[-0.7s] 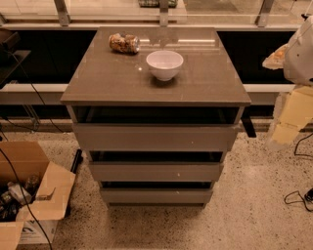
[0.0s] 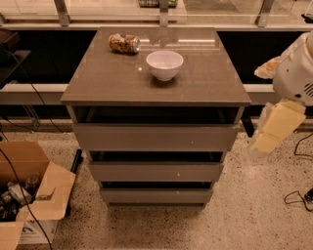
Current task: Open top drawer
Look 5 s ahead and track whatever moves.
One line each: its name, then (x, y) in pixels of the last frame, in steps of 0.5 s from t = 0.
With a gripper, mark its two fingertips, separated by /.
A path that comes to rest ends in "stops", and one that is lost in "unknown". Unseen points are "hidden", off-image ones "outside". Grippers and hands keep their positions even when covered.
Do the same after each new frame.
robot gripper with yellow fingers: (253, 153)/(255, 73) (234, 159)/(243, 89) (215, 165)/(230, 105) (201, 169)/(221, 115) (195, 168)/(218, 116) (185, 163)/(208, 115) (182, 158)/(204, 115) (182, 153)/(203, 117) (185, 148)/(200, 121) (189, 143)/(198, 128) (191, 142)/(198, 132)

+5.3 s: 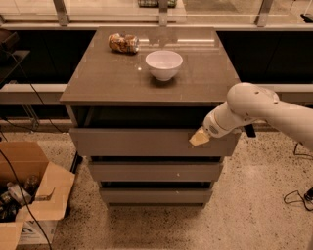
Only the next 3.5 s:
gray top drawer: (156, 134) (156, 134) (156, 134) (155, 140) (155, 147) (155, 150) (155, 153) (156, 155)
robot gripper with yellow fingers: (191, 143)/(198, 132) (191, 153)/(198, 133) (191, 162)/(199, 133) (197, 164)/(200, 143) (202, 167)/(201, 154) (203, 175)/(203, 158) (203, 183)/(205, 162) (204, 188)/(206, 165)

